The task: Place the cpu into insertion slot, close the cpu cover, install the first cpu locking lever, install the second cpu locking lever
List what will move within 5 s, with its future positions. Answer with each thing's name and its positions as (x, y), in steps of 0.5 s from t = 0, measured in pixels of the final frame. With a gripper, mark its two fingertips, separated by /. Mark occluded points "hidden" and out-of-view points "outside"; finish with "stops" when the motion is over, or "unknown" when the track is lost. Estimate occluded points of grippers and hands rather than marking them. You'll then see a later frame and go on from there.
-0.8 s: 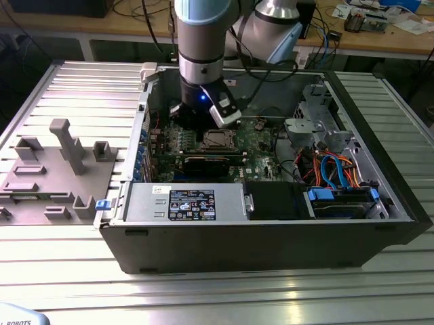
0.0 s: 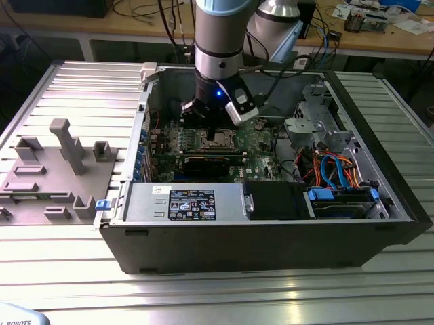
gripper: (211, 136)/(211, 136) (207, 140)/(206, 140) (200, 144)/(200, 144) (200, 145)/(200, 145) (201, 147)/(200, 147) stops

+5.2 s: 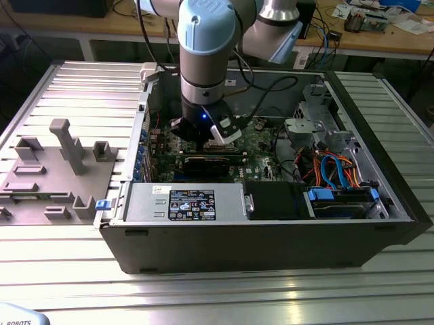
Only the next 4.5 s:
gripper: (200, 148)/(200, 148) (204, 147)/(204, 147) (212, 147)/(212, 148) (216, 148)/(215, 148) (219, 145)/(219, 145) (221, 142)/(220, 143) (221, 141)/(221, 141) (222, 137)/(221, 137) (222, 132)/(222, 132) (222, 132)/(222, 132)

